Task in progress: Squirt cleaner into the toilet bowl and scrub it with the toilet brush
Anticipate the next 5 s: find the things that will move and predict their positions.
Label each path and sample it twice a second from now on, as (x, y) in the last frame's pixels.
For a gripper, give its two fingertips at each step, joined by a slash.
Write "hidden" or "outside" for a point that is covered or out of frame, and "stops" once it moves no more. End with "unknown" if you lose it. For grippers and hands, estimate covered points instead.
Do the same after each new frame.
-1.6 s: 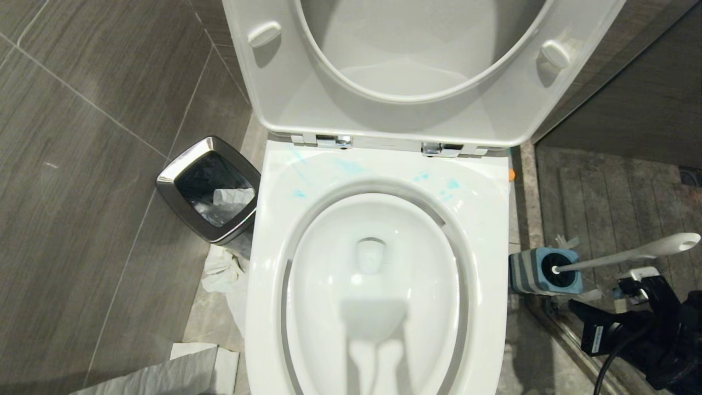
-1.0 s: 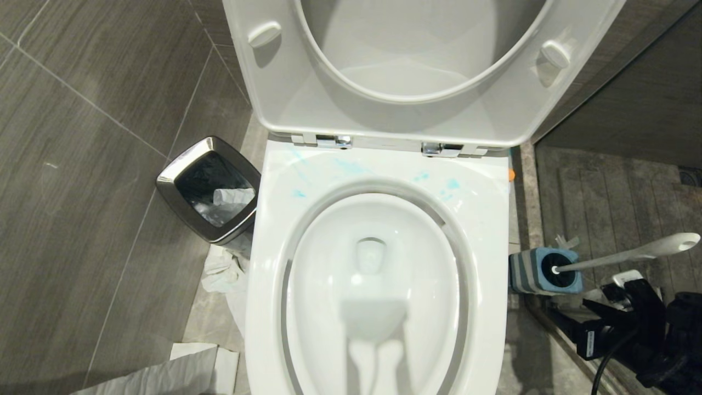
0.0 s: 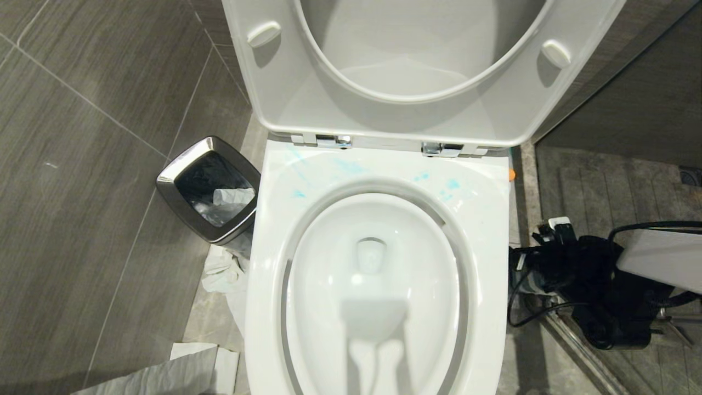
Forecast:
white cleaner bottle with orange cap: (490, 199) (490, 199) (490, 199) (490, 199) (490, 199) (490, 199) (490, 199) (490, 199) (492, 197) (504, 190) (531, 175)
robot's right gripper: (496, 242)/(534, 239) (476, 230)/(513, 225) (471, 220)/(508, 213) (469, 206)/(507, 199) (467, 203)/(504, 196) (466, 198)/(504, 191) (466, 196)/(504, 188) (474, 196)/(494, 191) (478, 194)/(497, 190) (495, 187)/(515, 183) (521, 166)/(544, 163)

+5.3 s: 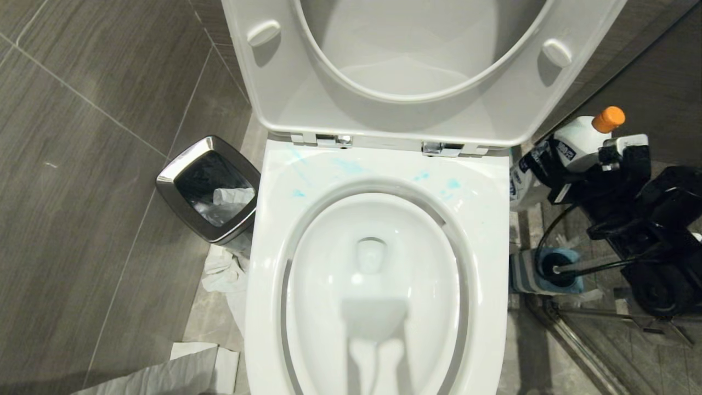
white cleaner bottle with orange cap: (556, 162) (631, 144) (686, 148) (701, 139) (701, 151) (701, 157) (680, 159) (624, 157) (548, 151) (512, 163) (510, 165)
robot's right gripper: (547, 158)/(573, 156) (627, 138)/(663, 136) outside outside/(605, 7) outside outside outside (643, 149)/(686, 134) (530, 150)/(569, 132) (494, 164)/(526, 137) (500, 166)/(522, 130)

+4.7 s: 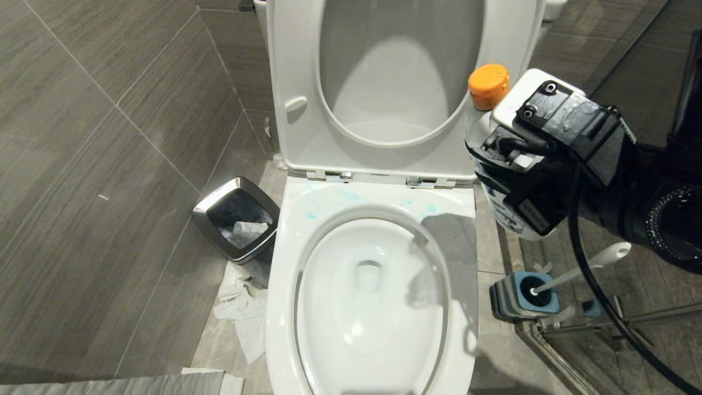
white cleaner bottle with orange cap: (507, 165) (511, 165) (517, 166) (511, 152) (494, 128) (485, 119) (479, 112) (488, 95) (494, 90) (498, 86) (506, 82)
robot's right gripper: (494, 166)/(524, 136) (501, 165)/(519, 126) (503, 175)/(509, 134) (518, 168)/(519, 127) (500, 148)/(490, 109) (495, 137)/(475, 100) (474, 136)/(453, 101) (476, 128)/(456, 96) (477, 129)/(458, 100) (479, 127)/(461, 97) (483, 122)/(466, 91)

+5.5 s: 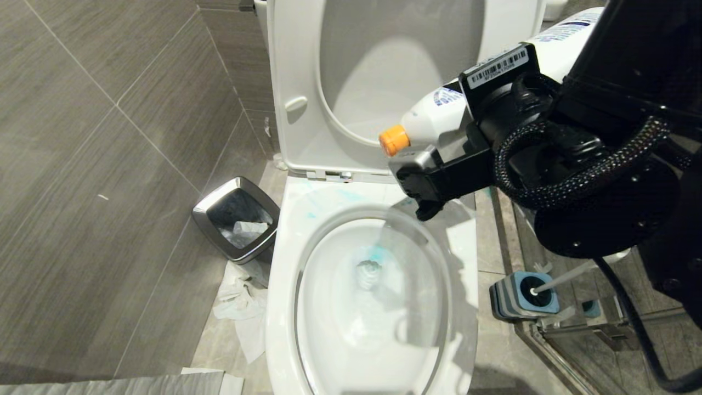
white cleaner bottle with orange cap: (513, 79) (532, 76) (552, 74) (593, 72) (648, 60) (695, 45) (701, 41) (688, 42) (663, 53) (641, 69) (636, 97)
robot's right gripper: (491, 113)/(481, 77) (501, 105)/(497, 66) (541, 89)/(546, 44) (610, 80)/(625, 29) (691, 94)/outside outside outside (693, 38)/outside (645, 36)/(690, 23) (650, 48)/(687, 43) (648, 80)/(682, 75)

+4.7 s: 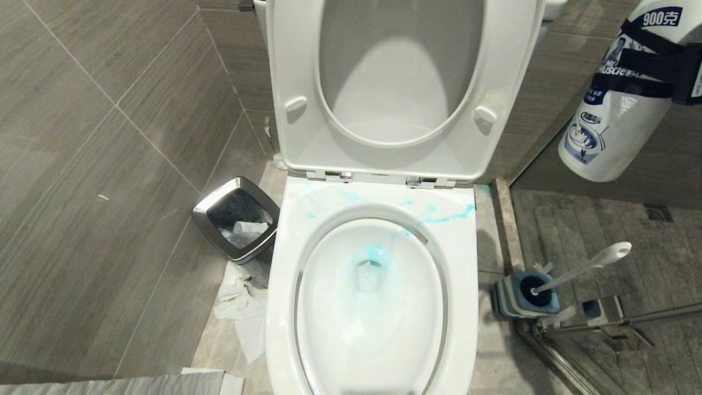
white cleaner bottle with orange cap: (630, 79) (642, 111) (658, 106) (659, 124) (655, 131) (646, 130) (641, 136) (619, 144) (575, 162) (530, 181) (490, 198)
robot's right gripper: (643, 62)/(677, 57) (656, 94)/(689, 91) (675, 89)/outside (677, 115)/outside (666, 114)/(700, 116) (658, 120)/(691, 122) (648, 129)/(680, 131) (619, 140)/(647, 141) (571, 163)/(594, 163) (515, 184)/(533, 183) (484, 202)/(501, 200)

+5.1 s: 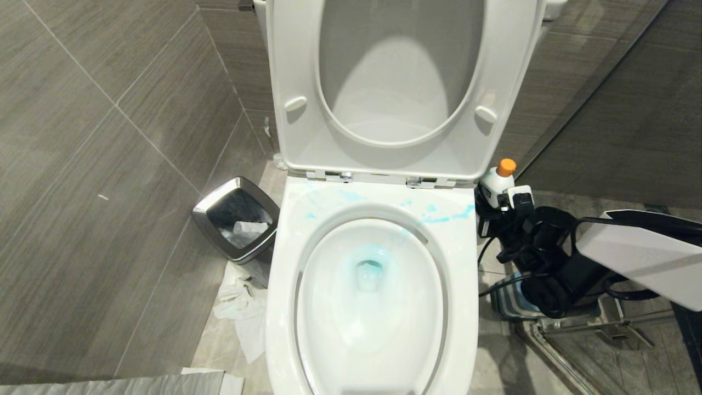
white cleaner bottle with orange cap: (488, 199) (477, 208) (469, 215) (467, 217) (465, 218) (465, 217) hidden hidden hidden hidden hidden
robot's right gripper: (482, 203)/(498, 201) (471, 214)/(486, 212) (466, 218)/(480, 217) (463, 219)/(477, 218) (463, 221)/(477, 219) (463, 217)/(477, 216) (464, 207)/(477, 206) (466, 203)/(480, 201) (465, 203)/(479, 201) (462, 204)/(476, 202) (457, 206)/(483, 203)

